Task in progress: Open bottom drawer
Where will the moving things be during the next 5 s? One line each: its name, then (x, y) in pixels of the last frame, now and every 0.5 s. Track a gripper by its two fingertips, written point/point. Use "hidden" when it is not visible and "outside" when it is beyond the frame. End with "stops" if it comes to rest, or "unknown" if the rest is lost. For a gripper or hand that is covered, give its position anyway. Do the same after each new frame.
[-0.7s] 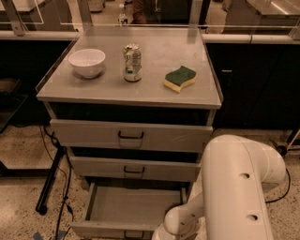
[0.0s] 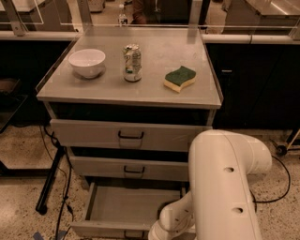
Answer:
gray drawer with black handle: (133, 209) (133, 209) (133, 209) (133, 209) (133, 209) (133, 209) (133, 210) (133, 212) (133, 214) (133, 215) (132, 216)
robot gripper: outside outside outside (147, 238)/(168, 238) (151, 238)/(170, 238) (156, 238)/(173, 238) (158, 238)/(174, 238) (159, 238)/(174, 238) outside outside outside

